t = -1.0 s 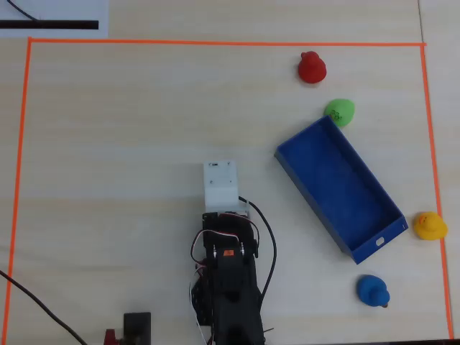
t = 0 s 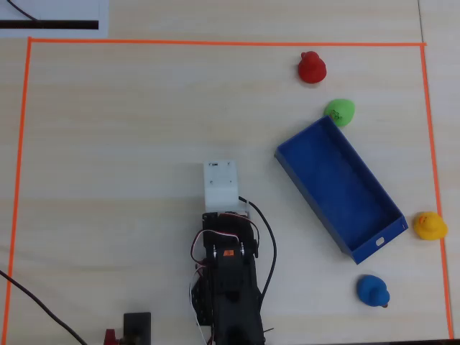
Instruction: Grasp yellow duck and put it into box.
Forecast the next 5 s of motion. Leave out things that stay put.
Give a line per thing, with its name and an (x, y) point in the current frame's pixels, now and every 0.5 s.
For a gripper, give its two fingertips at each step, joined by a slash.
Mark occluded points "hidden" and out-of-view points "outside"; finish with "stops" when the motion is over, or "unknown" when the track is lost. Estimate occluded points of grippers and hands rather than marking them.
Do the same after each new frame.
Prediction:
gripper: (225, 215)/(221, 215) (225, 215)/(221, 215) (225, 215)/(221, 215) (225, 215)/(221, 215) (225, 215)/(221, 215) (226, 215)/(226, 215) (227, 169)/(227, 169) (268, 121)/(268, 121) (403, 103)/(403, 103) outside outside

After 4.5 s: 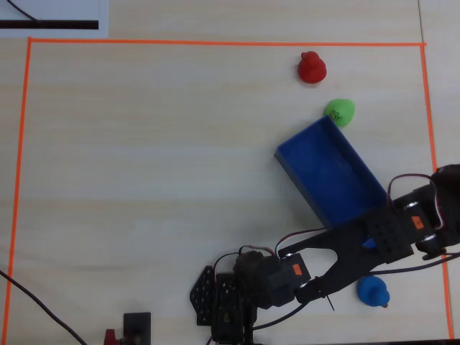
yellow rubber duck: hidden hidden hidden (430, 226) (430, 226) hidden hidden (436, 165) hidden (333, 187) (325, 190)
gripper: outside outside outside (432, 246)/(442, 206) (419, 245)/(429, 206) (421, 239)/(425, 213) (436, 232)/(437, 228) (444, 179)/(445, 174) (341, 180)/(340, 176) (337, 199)/(331, 181) (362, 188)/(358, 174)

